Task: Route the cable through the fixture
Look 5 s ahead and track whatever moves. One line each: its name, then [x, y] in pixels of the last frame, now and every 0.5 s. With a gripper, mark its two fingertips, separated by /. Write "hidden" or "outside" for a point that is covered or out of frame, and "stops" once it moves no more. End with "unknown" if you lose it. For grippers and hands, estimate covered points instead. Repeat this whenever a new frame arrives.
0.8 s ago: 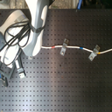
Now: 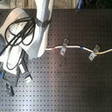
robot's right gripper: [26, 54]/[27, 53] [28, 55]/[29, 54] [28, 49]/[29, 48] [27, 47]/[28, 47] [27, 47]/[28, 47] [27, 47]/[28, 47] [26, 47]/[27, 47] [24, 46]/[25, 46] [24, 46]/[25, 47] [27, 49]/[28, 49] [26, 44]/[27, 45]

